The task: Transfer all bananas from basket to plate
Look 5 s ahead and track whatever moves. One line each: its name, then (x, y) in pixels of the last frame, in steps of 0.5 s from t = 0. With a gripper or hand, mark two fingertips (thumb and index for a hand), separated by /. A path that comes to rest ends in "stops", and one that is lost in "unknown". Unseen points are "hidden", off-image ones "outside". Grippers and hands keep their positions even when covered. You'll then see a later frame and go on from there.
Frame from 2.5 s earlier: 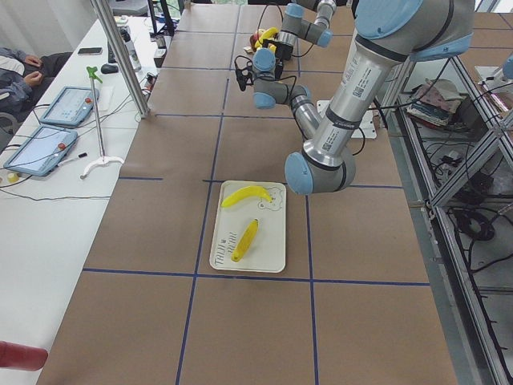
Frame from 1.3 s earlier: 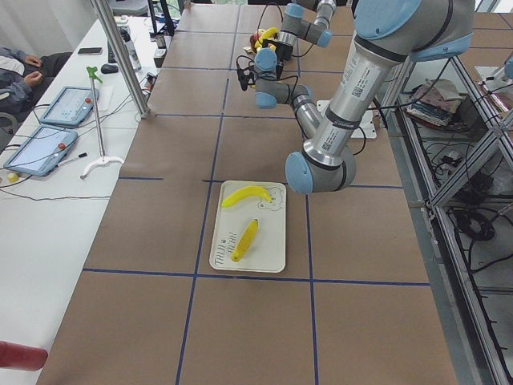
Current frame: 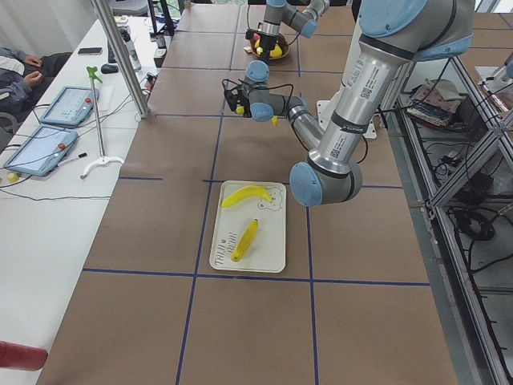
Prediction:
curved yellow banana: (258, 111) (252, 136) (247, 160) (242, 183) (239, 194) (240, 199) (242, 204) stops
robot's left gripper: (246, 114)/(243, 108) (235, 138)/(231, 133) (232, 170)/(229, 165) (222, 189)/(217, 183) (226, 205)/(221, 199) (231, 211)/(225, 205) (232, 214)/(225, 208) (236, 211)/(222, 198) (240, 176)/(227, 160) (255, 157)/(248, 139) (262, 137)/(260, 120)
robot's right gripper: (261, 78)/(264, 74) (253, 71)/(258, 65) (250, 63)/(254, 55) (250, 62)/(254, 54) (250, 62)/(253, 54) (250, 62)/(254, 54) (250, 62)/(254, 54) (250, 62)/(254, 54) (250, 56)/(254, 47) (253, 41)/(254, 31) (259, 26)/(256, 17)

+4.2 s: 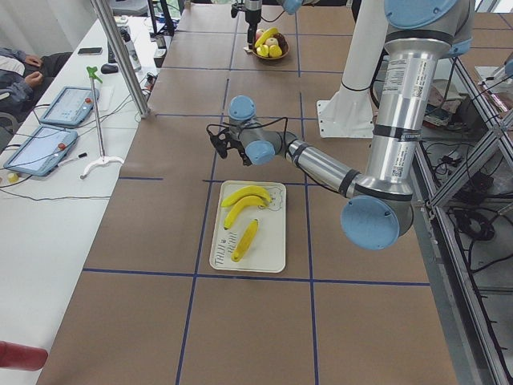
curved yellow banana: (265, 36) (265, 36) (265, 36) (265, 36) (265, 36) (265, 36) (265, 36) (265, 36) (263, 31) (259, 23) (250, 22)
robot's left gripper: (246, 163)/(235, 146) (259, 151)/(255, 133) (265, 132)/(264, 115) (267, 130)/(266, 114) (267, 129)/(267, 113) (267, 129)/(267, 113) (267, 129)/(267, 113) (267, 129)/(267, 113) (267, 129)/(267, 113) (267, 127)/(267, 111) (267, 121)/(268, 104)
robot's right gripper: (252, 49)/(255, 40) (255, 33)/(254, 24) (263, 25)/(260, 17) (273, 26)/(266, 19) (277, 29)/(269, 21) (279, 34)/(270, 26) (280, 37)/(272, 30) (278, 38)/(273, 34) (276, 34)/(272, 31) (273, 27)/(269, 24) (262, 28)/(260, 26)

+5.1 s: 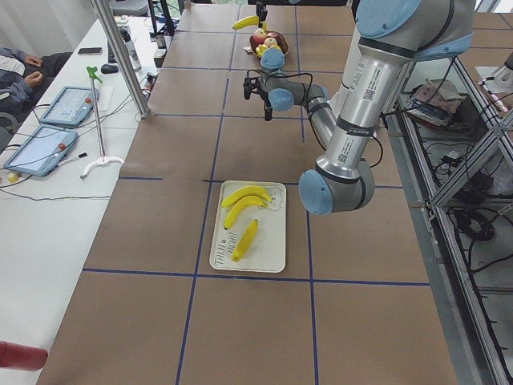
curved yellow banana: (248, 22) (252, 36) (255, 51) (260, 64) (268, 75) (270, 79) (271, 81) (270, 81) (270, 82) (264, 91) (255, 108)
human hand on the left: (39, 73)/(43, 76) (39, 73)/(43, 76) (39, 73)/(43, 76) (39, 73)/(43, 76) (39, 73)/(43, 76) (39, 73)/(43, 76) (41, 73)/(45, 76) (46, 72)/(50, 75) (50, 72)/(55, 75) (54, 71)/(59, 74) (57, 71)/(60, 74)
human hand on the right: (38, 60)/(41, 65) (38, 60)/(41, 65) (38, 60)/(41, 65) (38, 60)/(41, 65) (38, 60)/(41, 65) (38, 60)/(41, 65) (38, 60)/(42, 65) (41, 61)/(44, 66) (43, 61)/(47, 66) (49, 64)/(53, 68) (58, 64)/(64, 66)
robot's left gripper: (267, 120)/(268, 103) (267, 114)/(267, 96) (263, 103)/(261, 85) (257, 90)/(253, 71) (255, 89)/(251, 71) (263, 91)/(258, 73) (265, 90)/(261, 76) (263, 86)/(261, 79) (263, 86)/(261, 79) (257, 90)/(255, 83) (243, 111)/(240, 104)
robot's right gripper: (261, 29)/(259, 26) (258, 43)/(257, 42) (259, 64)/(259, 64) (271, 81)/(271, 83) (282, 87)/(281, 90) (283, 88)/(282, 90) (282, 88)/(282, 91) (282, 89)/(282, 91) (282, 85)/(280, 90) (277, 83)/(276, 87) (262, 76)/(264, 76)

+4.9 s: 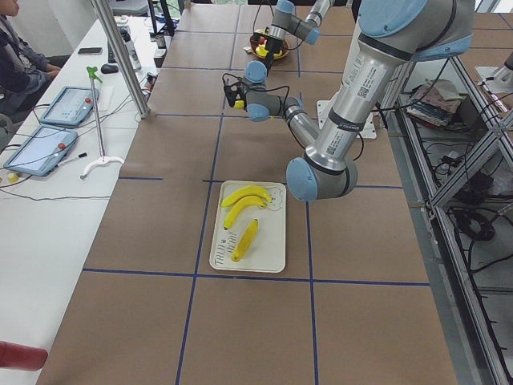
curved yellow banana: (256, 105) (253, 122) (249, 139) (246, 155) (241, 170) (238, 182) (240, 184) (241, 185) (243, 189) stops
human hand on the left: (57, 71)/(60, 74) outside outside outside outside (64, 36)/(71, 39) (62, 33)/(69, 36) (60, 29)/(66, 32) stops
human hand on the right: (56, 67)/(62, 69) (72, 47)/(77, 48) (87, 27)/(93, 28) (87, 19)/(93, 20) (69, 25)/(75, 27) (55, 29)/(62, 32) (55, 28)/(61, 31) stops
robot's left gripper: (246, 108)/(243, 101) (237, 125)/(233, 118) (241, 146)/(237, 141) (230, 162)/(225, 157) (227, 181)/(221, 175) (227, 194)/(221, 188) (227, 196)/(222, 190) (231, 198)/(225, 192) (233, 199)/(224, 187) (228, 195)/(218, 177) (225, 204)/(222, 183)
robot's right gripper: (265, 78)/(266, 78) (256, 68)/(260, 64) (256, 56)/(258, 48) (256, 46)/(257, 38) (255, 44)/(257, 37) (256, 43)/(257, 36) (256, 43)/(257, 36) (256, 43)/(257, 36) (256, 43)/(257, 36) (255, 42)/(257, 35) (254, 35)/(255, 27)

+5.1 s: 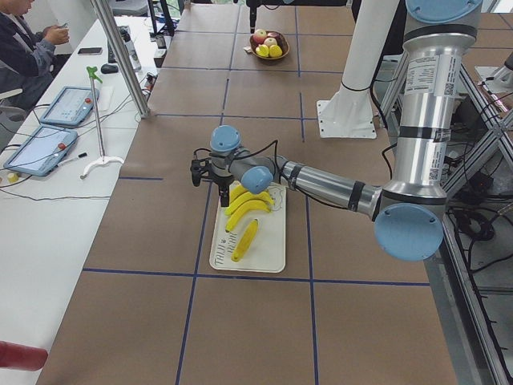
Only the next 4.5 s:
human hand on the left: (62, 27)/(68, 30) (60, 30)/(66, 32) (59, 34)/(65, 36) (60, 41)/(66, 44) (61, 48)/(66, 52) (55, 60)/(61, 64) (48, 74)/(53, 77) (40, 87)/(45, 90) outside outside
human hand on the right: (55, 26)/(62, 28) (54, 28)/(61, 30) (59, 28)/(65, 29) (76, 24)/(82, 26) (92, 20)/(98, 22) (84, 33)/(90, 36) (69, 52)/(74, 56) (54, 70)/(58, 75) outside outside
robot's left gripper: (223, 205)/(222, 184) (213, 223)/(220, 201) (209, 245)/(222, 222) (217, 260)/(229, 236) (225, 267)/(236, 241) (231, 269)/(239, 243) (233, 266)/(242, 240) (244, 273)/(252, 246) (246, 279)/(254, 250) (249, 279)/(257, 250)
robot's right gripper: (254, 34)/(254, 25) (257, 18)/(255, 10) outside outside outside (271, 6)/outside (277, 8)/(275, 0) (284, 6)/outside stops

